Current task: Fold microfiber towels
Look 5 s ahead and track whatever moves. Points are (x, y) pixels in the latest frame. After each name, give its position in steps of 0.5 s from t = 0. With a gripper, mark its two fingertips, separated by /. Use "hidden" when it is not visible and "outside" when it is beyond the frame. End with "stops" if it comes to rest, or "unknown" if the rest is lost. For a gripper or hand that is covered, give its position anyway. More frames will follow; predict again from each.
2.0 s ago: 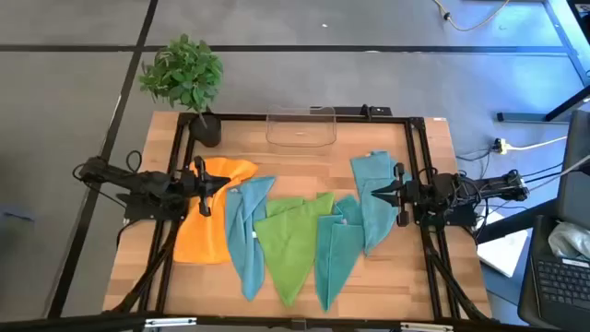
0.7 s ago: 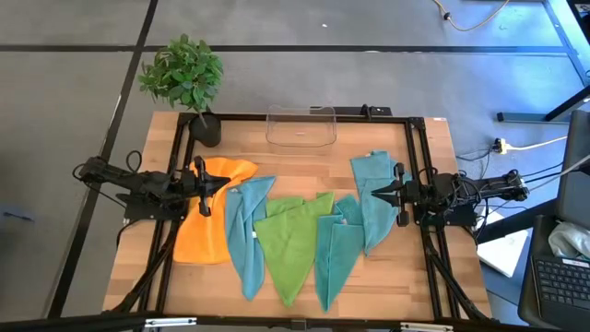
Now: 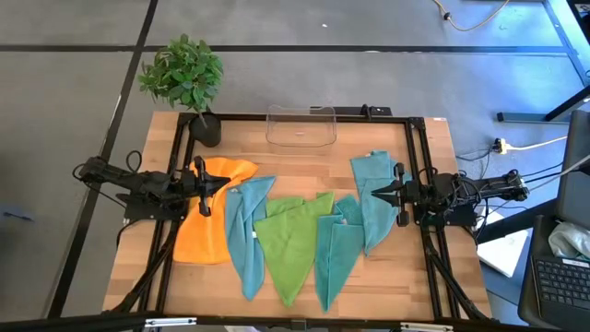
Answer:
robot's left gripper: (231, 180)/(231, 180) (230, 177)/(230, 177) (225, 170)/(225, 170) (253, 185)/(254, 191) (261, 214)/(262, 221) (256, 220)/(258, 225) (255, 220)/(256, 225) (258, 227)/(260, 232) (270, 234)/(270, 235) (292, 236)/(292, 236) (304, 235)/(304, 235)
robot's right gripper: (372, 195)/(371, 193) (372, 194)/(371, 192) (374, 185)/(374, 183) (369, 190)/(370, 178) (366, 194)/(367, 180) (363, 200)/(363, 186) (358, 206)/(357, 192) (357, 207)/(356, 193) (357, 207)/(356, 193) (357, 205)/(356, 191) (343, 211)/(341, 195)

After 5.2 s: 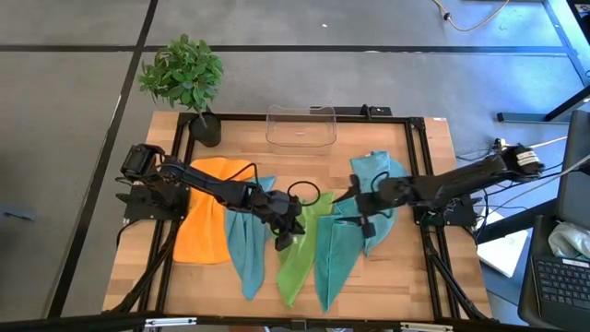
green microfiber towel: (297, 238) (298, 238) (298, 238) (298, 238) (302, 239) stops
robot's left gripper: (305, 234)/(305, 234) (309, 238)/(309, 238) (309, 238)/(309, 238) (306, 237)/(305, 238) (283, 218)/(283, 220) (270, 215)/(270, 217) (260, 209)/(261, 212) (261, 213)/(261, 216) (283, 237)/(284, 239) (288, 244)/(288, 247) (304, 256)/(304, 259)
robot's right gripper: (334, 220)/(330, 205) (318, 239)/(310, 225) (313, 240)/(307, 230) (311, 235)/(311, 234) (335, 244)/(334, 244) (358, 252)/(357, 251) (368, 262)/(367, 261) (364, 262)/(362, 259) (363, 267)/(357, 257) (366, 270)/(361, 263) (362, 265)/(362, 265)

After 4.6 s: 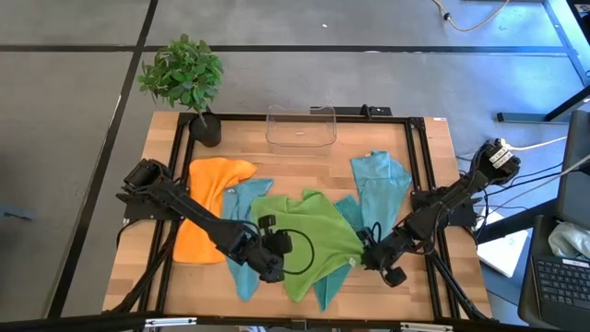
robot's left gripper: (290, 245)/(290, 248) (306, 258)/(306, 260) (301, 261)/(301, 263) (300, 258)/(300, 260) (300, 256)/(301, 258) (299, 258)/(300, 261) (300, 262)/(301, 264) (301, 259)/(302, 264) (311, 263)/(313, 274) (320, 248)/(325, 259) (325, 234)/(329, 245)
robot's right gripper: (365, 269)/(363, 265) (362, 265)/(362, 265) (367, 270)/(363, 265) (366, 269)/(361, 261) (366, 269)/(364, 265) (361, 261)/(360, 259) (360, 266)/(359, 266) (351, 237)/(350, 236) (348, 231)/(348, 230) stops

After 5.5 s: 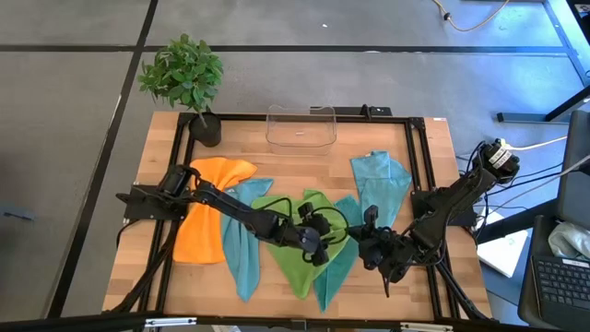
robot's left gripper: (332, 226)/(335, 237) (334, 228)/(337, 240) (332, 230)/(335, 241) (333, 240)/(334, 243) (333, 248)/(333, 248) (332, 250)/(332, 250) (329, 257)/(329, 257) (333, 280)/(333, 280) (332, 276)/(332, 276) stops
robot's right gripper: (346, 231)/(345, 230) (345, 232)/(345, 231) (345, 232)/(345, 231) (345, 231)/(345, 230) (348, 229)/(348, 229) (350, 238)/(348, 231) (350, 256)/(346, 244) (346, 255)/(343, 243) (345, 262)/(341, 250) (352, 273)/(346, 263) (350, 272)/(344, 261)

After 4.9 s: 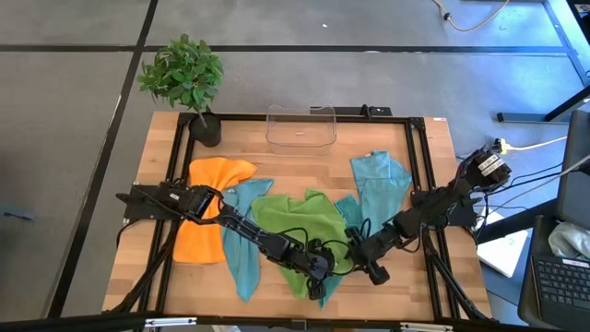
robot's left gripper: (330, 273)/(330, 273) (330, 272)/(330, 272) (330, 272)/(330, 272) (330, 272)/(330, 272) (326, 272)/(326, 272) (306, 261)/(306, 261) (314, 277)/(314, 277) (319, 279)/(319, 279) (321, 288)/(322, 292) (311, 281)/(315, 290) (306, 271)/(310, 280)
robot's right gripper: (351, 272)/(345, 261) (355, 277)/(348, 267) (357, 280)/(349, 270) (348, 273)/(343, 265) (347, 268)/(347, 268) (350, 263)/(350, 263) (352, 258)/(351, 258) stops

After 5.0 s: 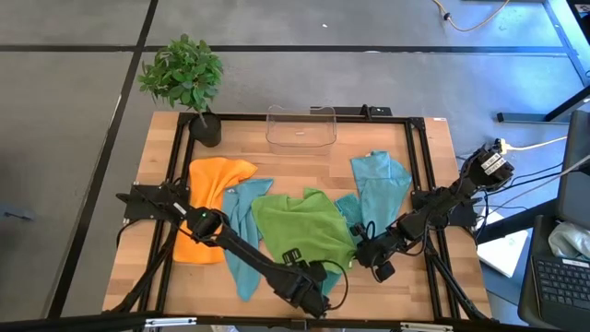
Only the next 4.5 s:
robot's left gripper: (306, 271)/(310, 280) (283, 273)/(287, 282) (273, 274)/(276, 283) (286, 288)/(288, 300) (285, 278)/(286, 289) (283, 280)/(284, 291) (284, 281)/(284, 289) (286, 287)/(286, 287) (288, 289)/(288, 289) (281, 274)/(281, 274)
robot's right gripper: (354, 258)/(354, 258) (354, 257)/(353, 257) (353, 258)/(353, 257) (353, 258)/(353, 257) (353, 258)/(353, 257) (353, 258)/(353, 257) (353, 258)/(353, 257) (353, 258)/(353, 258) (358, 267)/(357, 267) (350, 224)/(350, 224)

